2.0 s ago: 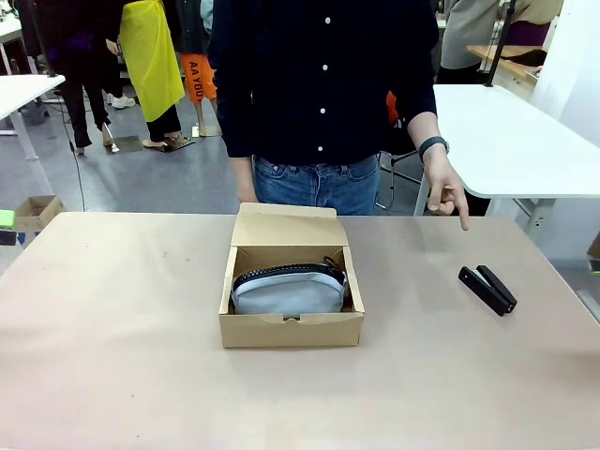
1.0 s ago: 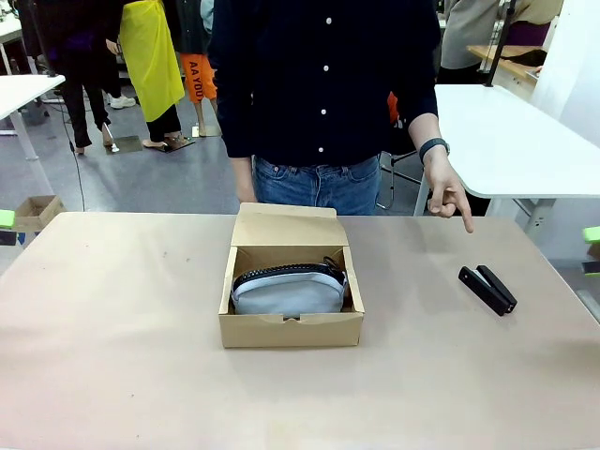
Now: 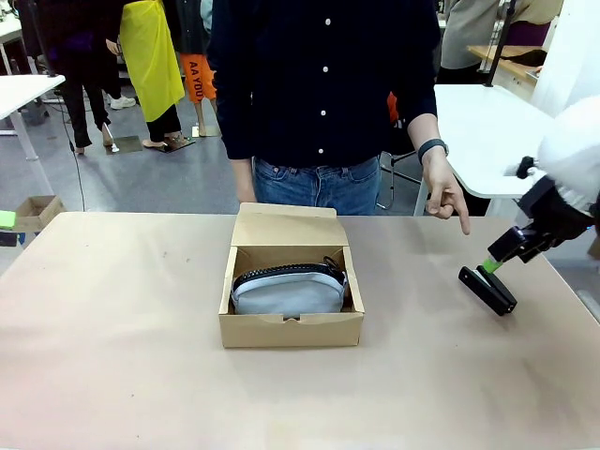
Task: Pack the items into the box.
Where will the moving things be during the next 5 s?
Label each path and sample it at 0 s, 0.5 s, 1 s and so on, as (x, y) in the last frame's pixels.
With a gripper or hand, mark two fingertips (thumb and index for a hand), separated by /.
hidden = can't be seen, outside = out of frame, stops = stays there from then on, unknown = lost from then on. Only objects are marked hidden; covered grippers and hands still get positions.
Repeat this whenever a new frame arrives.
black stapler: (487, 290) (487, 290) (487, 290) (487, 290) (487, 290) (487, 290) (489, 289) (531, 279) (537, 272) (473, 241) (335, 226)
hand on the left: (257, 216)/(249, 231) (256, 216)/(249, 231) (256, 216)/(248, 231) (256, 216)/(248, 231) (256, 216)/(248, 231) (256, 216)/(248, 231) (254, 217)/(247, 232) (242, 218)/(235, 233) (233, 221)/(225, 236) (229, 225)/(223, 240) (232, 219)/(226, 234)
hand on the right: (431, 212)/(467, 234) (427, 212)/(462, 234) (427, 212)/(461, 233) (426, 211)/(460, 233) (425, 210)/(458, 232) (424, 209)/(457, 231) (412, 207)/(441, 230) (350, 213)/(362, 221) (348, 222)/(355, 234) stops
robot's right gripper: (520, 260)/(487, 266) (520, 273)/(487, 287) (517, 292)/(484, 304) (511, 285)/(478, 296) (495, 294)/(489, 297) (498, 290)/(484, 295) (500, 289)/(485, 294) (544, 282)/(527, 285) (556, 284)/(538, 287) (482, 227)/(468, 238) (330, 221)/(325, 238)

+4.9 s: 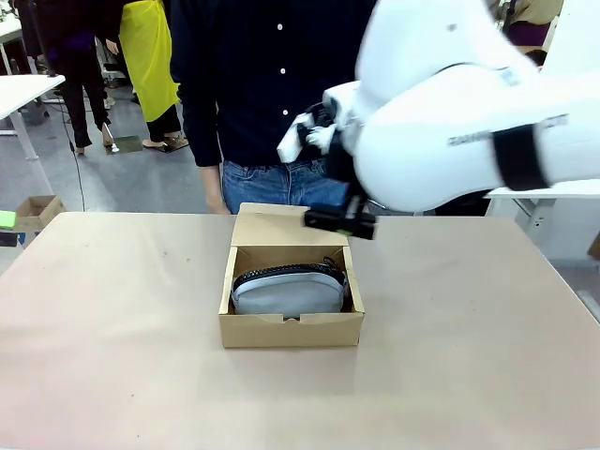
black stapler: (339, 221) (320, 243) (300, 265) (290, 313) (292, 319) stops
hand on the left: (231, 219)/(224, 234) (239, 218)/(232, 233) (247, 216)/(241, 231) (255, 214)/(248, 230) (258, 212)/(251, 228) (255, 211)/(248, 227) (253, 212)/(247, 228) (251, 214)/(245, 230) (250, 215)/(243, 230) (262, 188)/(257, 202) (272, 202)/(263, 218)
hand on the right: (351, 224)/(357, 236) outside outside outside outside outside outside (361, 220)/(368, 233) (359, 221)/(367, 234) (353, 187)/(358, 199) (335, 200)/(343, 216)
robot's right gripper: (352, 214)/(346, 231) (283, 261)/(286, 280) (288, 260)/(294, 289) (291, 255)/(297, 287) (296, 245)/(301, 285) (372, 231)/(363, 257) (528, 258)/(521, 246) (559, 279)/(564, 241) (554, 275)/(555, 241) stops

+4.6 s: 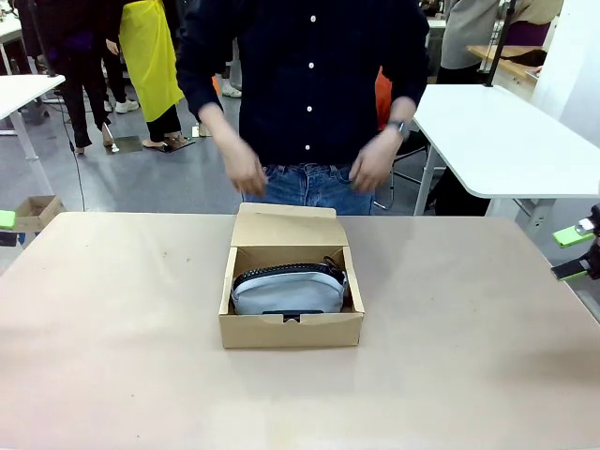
hand on the left: (265, 181)/(261, 195) (274, 207)/(263, 224) (282, 233)/(266, 252) (282, 239)/(263, 260) (283, 237)/(264, 258) (275, 230)/(259, 249) (259, 222)/(248, 239) (243, 214)/(237, 228) (232, 221)/(225, 235) (232, 223)/(226, 237) (240, 223)/(233, 237)
hand on the right: (352, 179)/(355, 190) (331, 205)/(340, 222) (310, 231)/(325, 253) (301, 234)/(316, 258) (298, 231)/(313, 254) (306, 227)/(319, 248) (320, 223)/(330, 240) (335, 218)/(342, 233) (348, 225)/(355, 238) (352, 227)/(359, 239) (357, 225)/(364, 238)
robot's left gripper: (12, 223)/(16, 239) (12, 223)/(16, 239) (12, 223)/(16, 239) (12, 223)/(16, 239) (39, 220)/(41, 235) (138, 202)/(133, 222) (124, 197)/(118, 216) (176, 199)/(170, 221) (226, 204)/(221, 230) (236, 201)/(233, 228) (246, 201)/(246, 229)
robot's right gripper: (556, 275)/(556, 241) (556, 275)/(556, 241) (556, 275)/(556, 241) (556, 275)/(557, 241) (529, 276)/(527, 245) (418, 263)/(410, 243) (416, 263)/(409, 243) (371, 240)/(363, 221) (343, 245)/(333, 224) (338, 246)/(330, 223) (333, 246)/(324, 222)

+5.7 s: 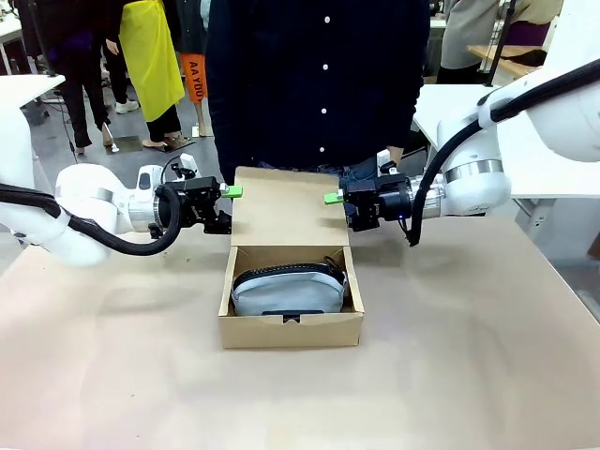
cardboard box with hinged lid: (291, 262) (291, 256) (291, 251) (291, 256) (291, 262) (291, 275) (292, 286) (292, 292) (292, 297) stops
hand on the left: (254, 216)/(248, 231) (255, 217)/(249, 232) (256, 217)/(250, 233) (258, 218)/(253, 233) (261, 219)/(255, 234) (265, 220)/(259, 235) stops
hand on the right: (373, 212)/(380, 227) (372, 212)/(378, 227) (370, 213)/(377, 228) (368, 214)/(375, 229) (367, 216)/(373, 230) (361, 216)/(368, 230) stops
robot's left gripper: (243, 193)/(252, 219) (241, 192)/(251, 212) (242, 194)/(251, 214) (244, 195)/(253, 212) (246, 207)/(257, 211) (237, 225)/(249, 219) (215, 249)/(229, 236) (178, 236)/(190, 218) (234, 250)/(243, 226) (258, 277)/(266, 255) (255, 282)/(264, 259)
robot's right gripper: (330, 224)/(324, 200) (338, 218)/(332, 203) (338, 221)/(332, 206) (337, 217)/(331, 204) (339, 204)/(334, 203) (339, 215)/(337, 226) (370, 218)/(370, 233) (403, 209)/(402, 223) (347, 212)/(344, 231) (334, 251)/(335, 276) (332, 252)/(336, 279)

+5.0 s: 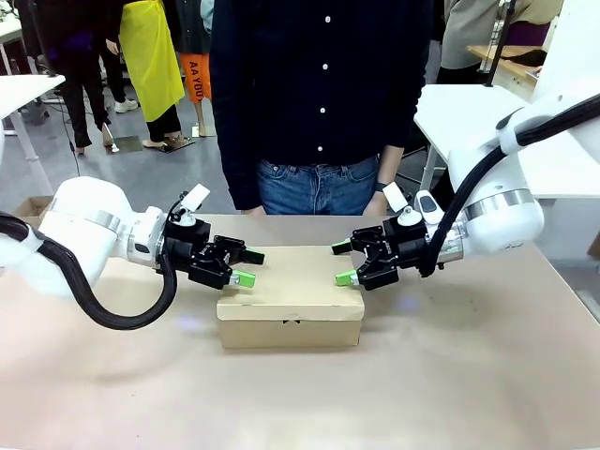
cardboard box with hinged lid: (292, 297) (292, 297) (292, 297) (292, 297) (292, 297) (291, 296) (298, 287) (307, 275) (308, 268) (302, 265) (303, 267)
hand on the left: (265, 222)/(260, 237) (264, 221)/(259, 236) (264, 221)/(259, 235) (267, 217)/(260, 229) (264, 200)/(255, 206) (237, 235)/(231, 254) (237, 258)/(236, 278) (244, 274)/(249, 290) (247, 231)/(242, 258) (258, 212)/(241, 239) (256, 221)/(245, 230)
hand on the right: (362, 219)/(369, 233) (360, 218)/(367, 233) (360, 218)/(367, 232) (352, 214)/(359, 226) (338, 189)/(343, 197) (357, 228)/(356, 254) (359, 223)/(352, 253) (356, 200)/(342, 230) (367, 204)/(366, 238) (344, 214)/(366, 243) (343, 227)/(361, 241)
robot's left gripper: (255, 282)/(264, 259) (234, 264)/(245, 238) (121, 221)/(141, 219) (93, 242)/(111, 248) (96, 232)/(115, 238) stops
robot's right gripper: (332, 252)/(336, 279) (356, 229)/(357, 243) (457, 230)/(458, 216) (486, 248)/(489, 228) (480, 243)/(483, 224) stops

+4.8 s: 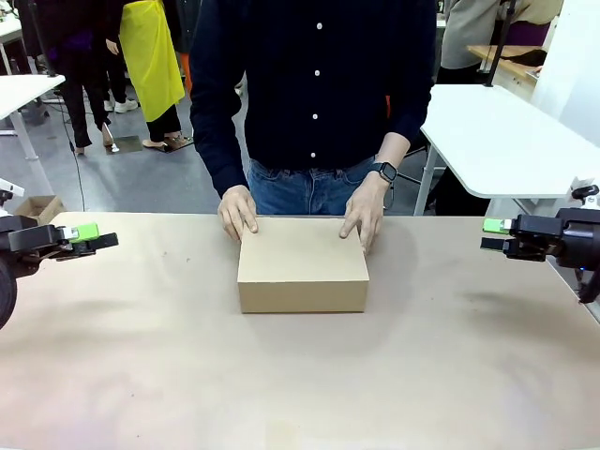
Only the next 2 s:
hand on the left: (255, 230)/(243, 239) (258, 207)/(249, 217) (260, 185)/(255, 195) (257, 204)/(249, 204) outside
hand on the right: (342, 235)/(363, 249) (345, 214)/(359, 229) (348, 193)/(356, 209) (333, 201)/(340, 207) (345, 218)/(352, 229)

